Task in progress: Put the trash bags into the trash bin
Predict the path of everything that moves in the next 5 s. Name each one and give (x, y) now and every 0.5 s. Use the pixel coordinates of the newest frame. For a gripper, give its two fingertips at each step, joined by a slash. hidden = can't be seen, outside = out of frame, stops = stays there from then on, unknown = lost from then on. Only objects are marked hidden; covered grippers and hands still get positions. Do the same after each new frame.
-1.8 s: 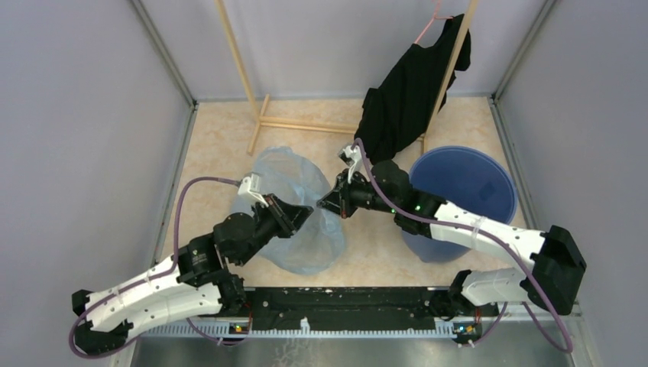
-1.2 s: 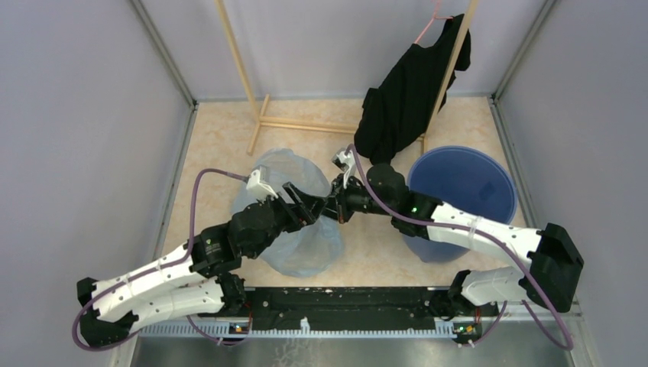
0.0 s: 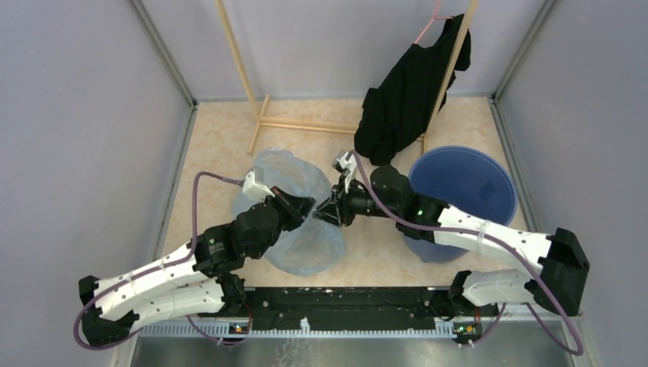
light blue trash bag: (291, 212) (284, 211) (281, 208) (266, 192) (206, 153) (226, 115) (358, 110) (371, 125) (367, 147) (364, 161) (356, 175)
blue trash bin: (459, 203) (459, 203) (450, 199) (409, 183) (376, 183) (355, 183) stops
robot's left gripper: (312, 199)/(312, 199) (301, 198)/(301, 198) (293, 185)/(293, 185) (250, 159)/(250, 159) (199, 120)/(199, 120) (301, 60)/(301, 60) (389, 64)/(389, 64) (340, 103)/(340, 103) (365, 144)/(365, 144) (326, 159)/(326, 159) (303, 157)/(303, 157)
robot's right gripper: (313, 214)/(316, 209) (377, 174)/(408, 160) (388, 191)/(407, 187) (353, 192)/(357, 190) (313, 209)/(321, 202) (358, 175)/(381, 157) (429, 161)/(455, 150) (430, 147)/(460, 138) (401, 110)/(436, 103) (380, 43)/(411, 40) (335, 134)/(352, 128)

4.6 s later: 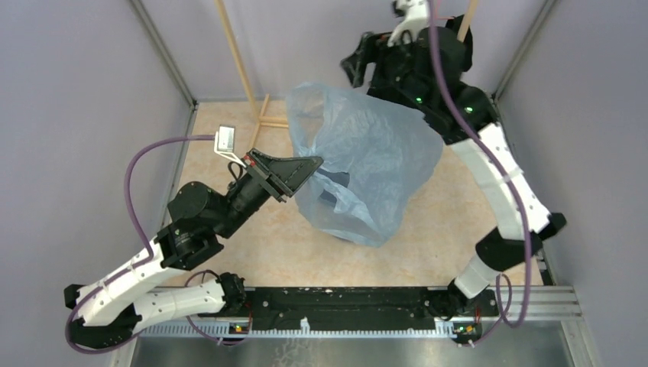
light blue trash bag: (360, 161) (355, 179) (354, 186) (355, 185) (353, 184) (353, 181) (352, 178) (354, 169) (345, 162) stops
robot's left gripper: (321, 157)/(321, 157) (295, 156)/(295, 156) (303, 154)/(303, 154) (290, 156)/(290, 156) (293, 157)/(293, 157) (301, 157)/(301, 157) (319, 129)/(319, 129) (354, 109)/(354, 109) (344, 93)/(344, 93) (351, 108)/(351, 108) (347, 112)/(348, 112)
robot's right gripper: (343, 62)/(371, 56) (340, 148)/(356, 143) (335, 155)/(351, 148) (381, 107)/(409, 101) (400, 141)/(421, 133) (345, 168)/(356, 163) (364, 149)/(391, 137) (380, 181)/(395, 166) (345, 181)/(357, 171) (356, 180)/(372, 171) (363, 150)/(385, 133)

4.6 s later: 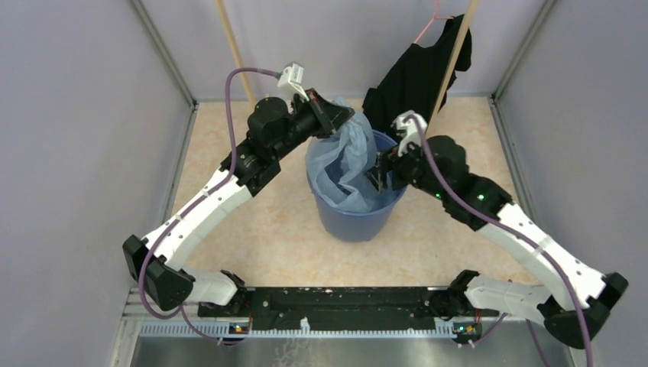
light blue trash bag: (345, 163) (347, 167) (348, 170) stops
robot's left gripper: (352, 109)/(352, 109) (344, 112)/(347, 111) (327, 124)/(346, 125) (328, 135)/(346, 138) (338, 134)/(355, 137) (344, 133)/(344, 133) (329, 128)/(329, 128) (337, 131)/(337, 131) (338, 131)/(338, 131) (310, 131)/(310, 131) (270, 153)/(281, 152)
robot's right gripper: (364, 172)/(384, 161) (354, 149)/(375, 132) (351, 139)/(354, 137) (358, 135)/(358, 135) (362, 135)/(362, 135) (375, 139)/(377, 138) (397, 160)/(423, 154) (382, 158)/(408, 155) (381, 159)/(403, 157) (419, 156)/(419, 156) (427, 163)/(428, 163)

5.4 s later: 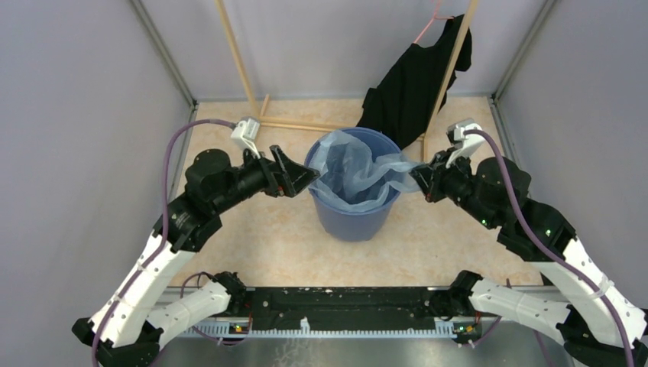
light blue trash bag: (357, 173) (356, 172) (355, 171) (352, 170) (355, 169) (355, 169) (355, 169) (357, 172) (356, 181) (356, 187) (356, 187)
robot's left gripper: (295, 169)/(317, 171) (298, 169)/(321, 174) (302, 153)/(306, 153) (308, 176)/(308, 176) (315, 173)/(315, 173) (315, 174)/(315, 174) (313, 174)/(313, 174) (306, 182)/(306, 182) (304, 198)/(304, 198) (304, 204)/(304, 204) (301, 204)/(303, 204)
robot's right gripper: (410, 168)/(411, 168) (408, 168)/(408, 168) (414, 169)/(414, 169) (407, 151)/(422, 148) (399, 169)/(429, 172) (396, 159)/(409, 166) (406, 160)/(407, 161) (422, 176)/(422, 176) (413, 198)/(413, 198) (412, 211)/(413, 211) (410, 208)/(417, 207)

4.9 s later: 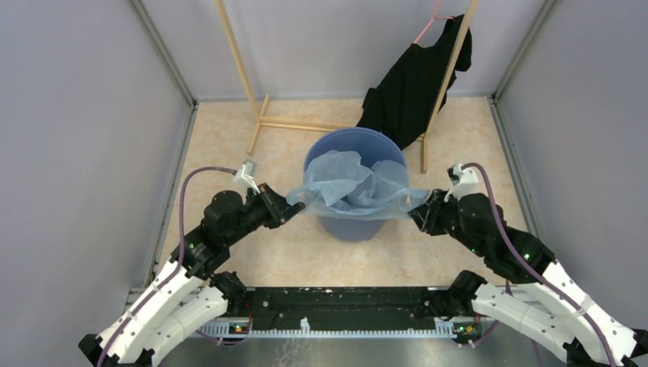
light blue trash bag: (356, 188) (356, 187) (358, 186) (359, 186) (361, 186) (361, 185) (359, 182) (355, 177) stops
robot's left gripper: (302, 204)/(303, 204) (282, 200)/(304, 205) (279, 169)/(299, 194) (331, 174)/(345, 198) (332, 177)/(348, 205) (328, 178)/(348, 197) (286, 154)/(297, 157) (277, 143)/(282, 143) (281, 154)/(284, 154) (298, 173)/(301, 173) (300, 170)/(303, 170)
robot's right gripper: (410, 209)/(415, 209) (414, 197)/(440, 190) (407, 202)/(435, 178) (391, 193)/(415, 166) (409, 173)/(427, 164) (410, 171)/(426, 164) (425, 159)/(436, 157) (431, 142)/(439, 142) (421, 141)/(428, 141) (410, 168)/(416, 169) (400, 172)/(405, 173)

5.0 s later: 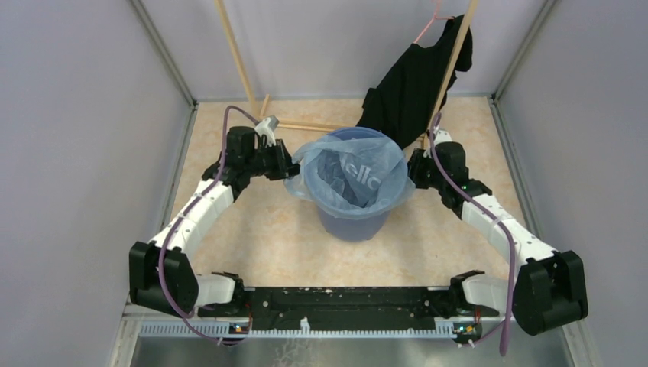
robot's left gripper: (301, 170)/(303, 169) (302, 164)/(303, 164) (302, 174)/(303, 173) (302, 170)/(303, 170) (299, 178)/(301, 178) (297, 195)/(299, 194) (282, 182)/(294, 180) (286, 182)/(300, 180) (305, 206)/(306, 206) (309, 218)/(309, 217) (307, 214)/(308, 214)
robot's right gripper: (399, 173)/(405, 174) (397, 179)/(403, 180) (394, 168)/(400, 169) (393, 174)/(399, 175) (393, 181)/(399, 182) (394, 162)/(405, 163) (414, 159)/(438, 163) (396, 185)/(416, 191) (392, 192)/(400, 196) (396, 183)/(398, 184) (396, 198)/(398, 199)

